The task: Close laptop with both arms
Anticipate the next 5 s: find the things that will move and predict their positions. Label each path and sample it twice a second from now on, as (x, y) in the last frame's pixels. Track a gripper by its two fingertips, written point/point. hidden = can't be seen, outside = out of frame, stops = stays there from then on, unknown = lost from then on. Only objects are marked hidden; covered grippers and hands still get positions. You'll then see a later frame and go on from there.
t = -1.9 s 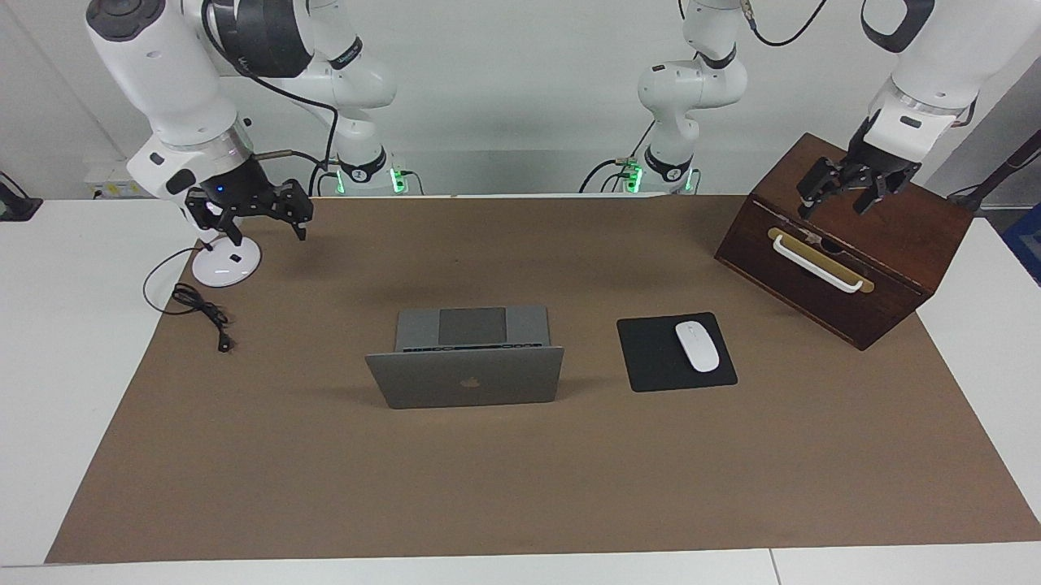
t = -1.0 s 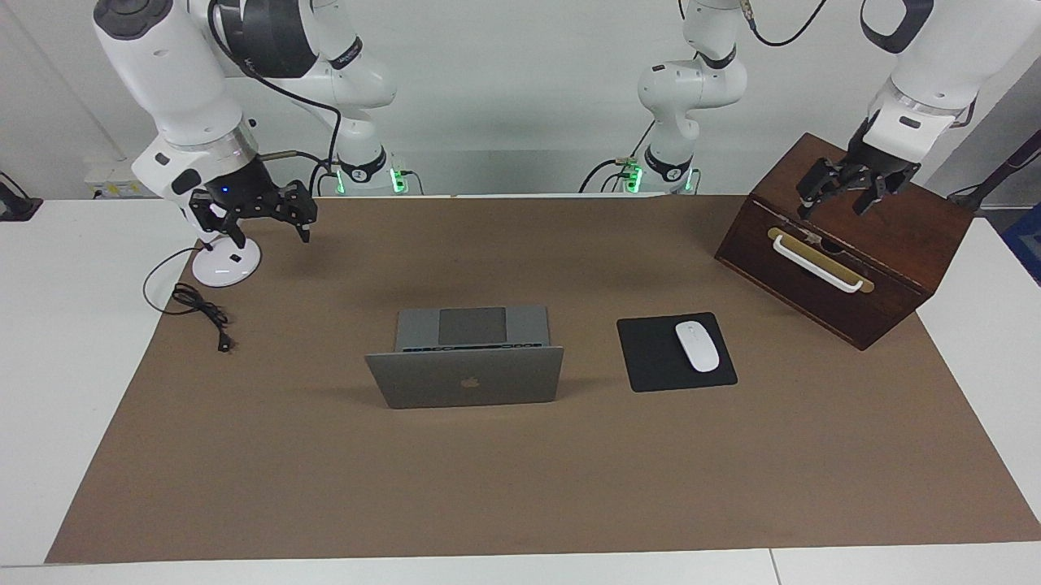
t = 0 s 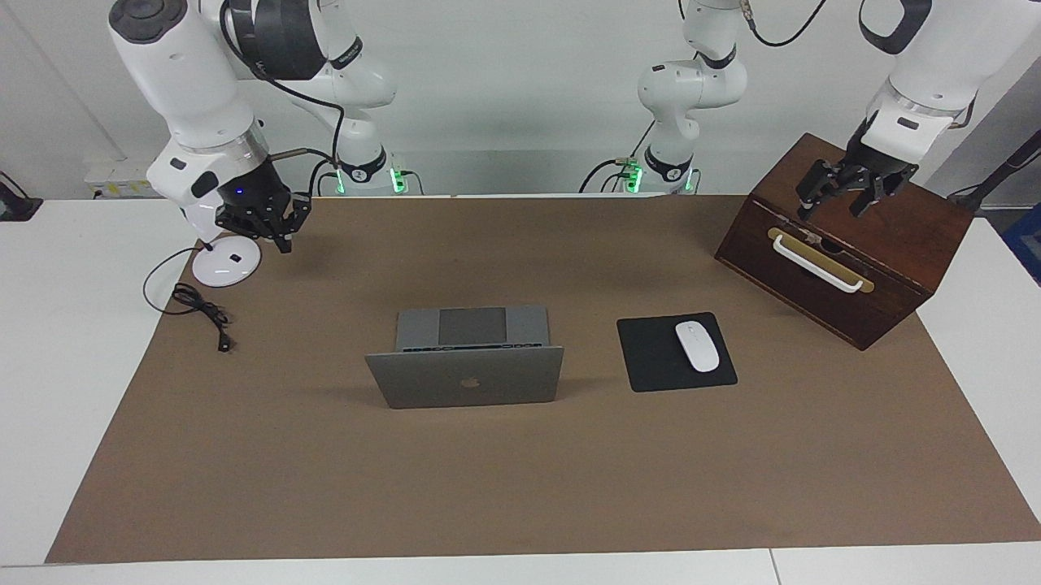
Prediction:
robot's left gripper: (806, 215)/(855, 210) (828, 227)/(834, 226) (829, 242)/(829, 242) (734, 269)/(735, 269) (666, 264)/(666, 264) (605, 269)/(606, 269) (562, 285)/(563, 285) (546, 297)/(547, 298) (537, 312)/(537, 312) (537, 319)/(538, 319) (538, 321)/(538, 321)
robot's right gripper: (285, 249)/(286, 249) (283, 248)/(283, 248) (302, 265)/(303, 265) (326, 303)/(326, 303) (342, 340)/(343, 340) (360, 373)/(360, 373) (401, 395)/(402, 395) (414, 394)/(415, 393) (423, 393)/(424, 393) (428, 388)/(428, 388) (435, 379)/(435, 379)

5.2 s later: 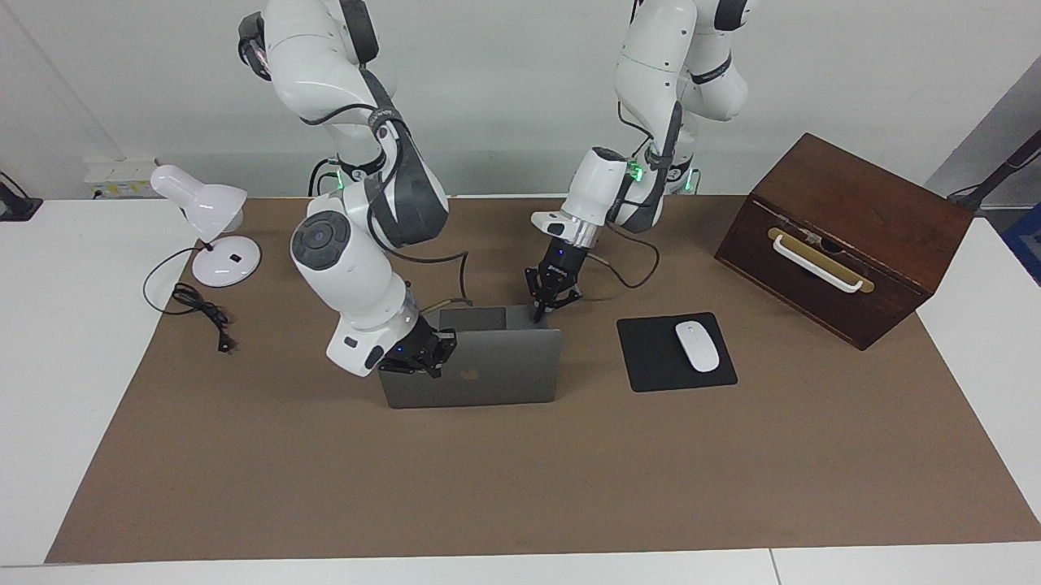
robot's right gripper: (435, 374)/(435, 374) (433, 361)/(433, 361) (430, 349)/(431, 349) (429, 341)/(429, 341) (428, 335)/(428, 335) (426, 332)/(427, 332) (425, 331)/(426, 331) (429, 329)/(430, 328) (429, 325)/(429, 325) (393, 305)/(393, 305) (332, 274)/(368, 267)

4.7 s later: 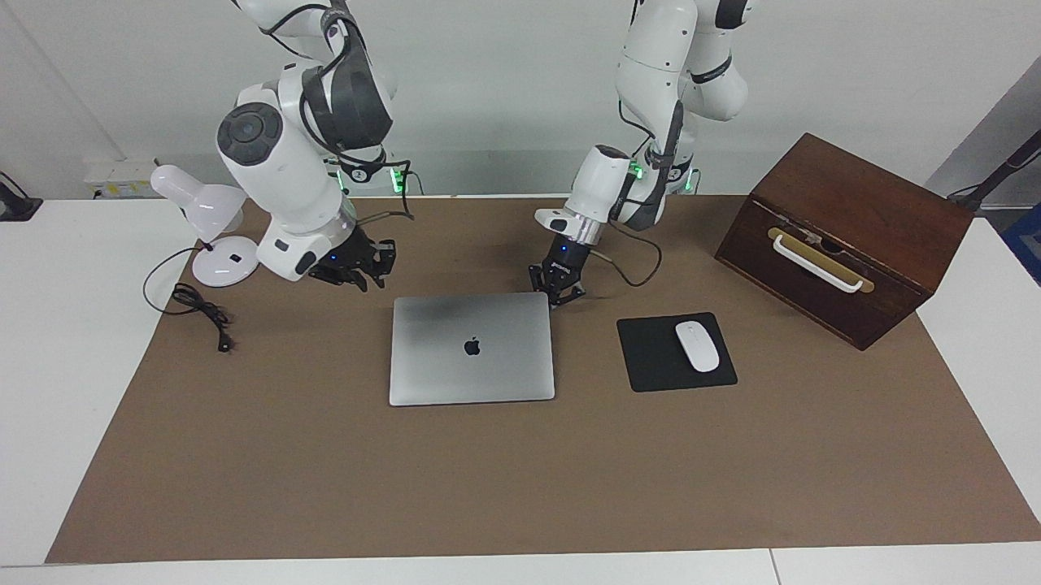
robot's left gripper: (541, 318)/(542, 319) (541, 318)/(542, 318) (553, 305)/(553, 305) (584, 263)/(584, 263) (636, 231)/(637, 231) (673, 213)/(707, 221) (705, 210)/(753, 216) (750, 211)/(801, 212) (793, 202)/(845, 200) (790, 215)/(841, 211) (785, 210)/(836, 208)
robot's right gripper: (367, 289)/(379, 286) (312, 258)/(365, 250) (293, 243)/(349, 237) (281, 239)/(338, 235) (278, 232)/(335, 227) (277, 231)/(334, 226) (274, 235)/(331, 231) stops

